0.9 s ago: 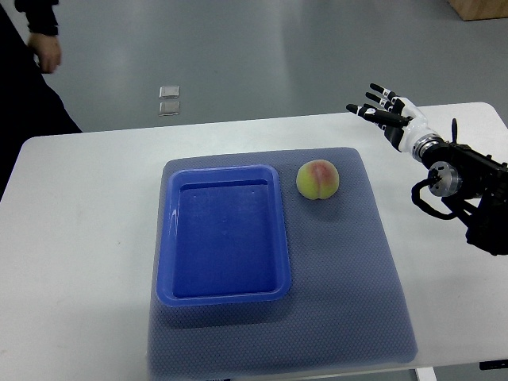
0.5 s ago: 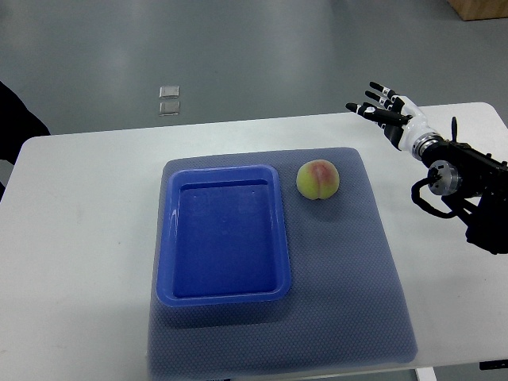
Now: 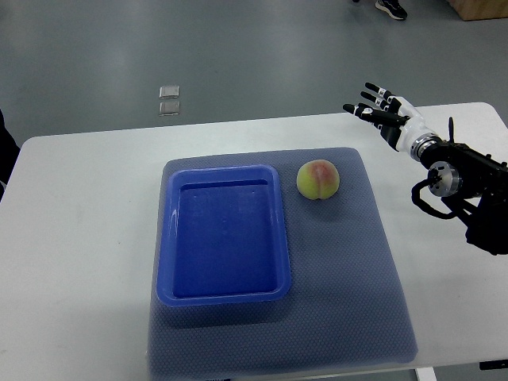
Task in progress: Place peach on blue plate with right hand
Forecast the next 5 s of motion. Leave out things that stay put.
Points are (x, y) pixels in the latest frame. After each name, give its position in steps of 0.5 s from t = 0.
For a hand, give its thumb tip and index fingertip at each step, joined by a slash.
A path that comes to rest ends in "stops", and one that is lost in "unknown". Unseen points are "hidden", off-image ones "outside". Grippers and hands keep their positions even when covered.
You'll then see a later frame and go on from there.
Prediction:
yellow-red peach: (317, 179) (317, 179) (317, 179) (317, 179) (317, 179) (317, 179) (317, 179) (317, 178) (293, 164) (222, 177) (230, 201)
right robot hand: (344, 107)/(366, 84) (344, 105)/(367, 83) (343, 106)/(365, 83) (335, 138)/(333, 110) (328, 170)/(301, 136) (325, 194)/(284, 158) (329, 200)/(289, 168) (326, 198)/(292, 170) (298, 184)/(270, 163) (233, 198)/(197, 177) (241, 220)/(204, 198)

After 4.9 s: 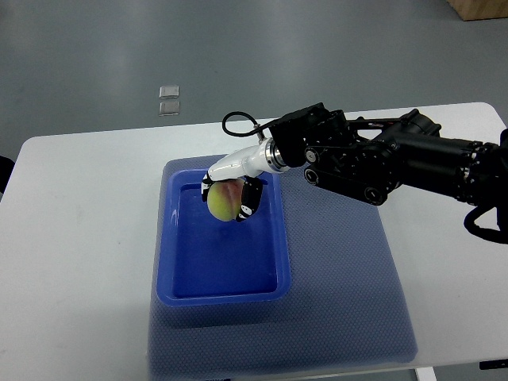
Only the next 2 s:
yellow-red peach: (229, 199) (235, 208) stops
right robot hand: (239, 220)/(204, 200) (252, 221)/(202, 190) (284, 156)/(265, 123) (316, 91)/(329, 56) (339, 85)/(362, 60)

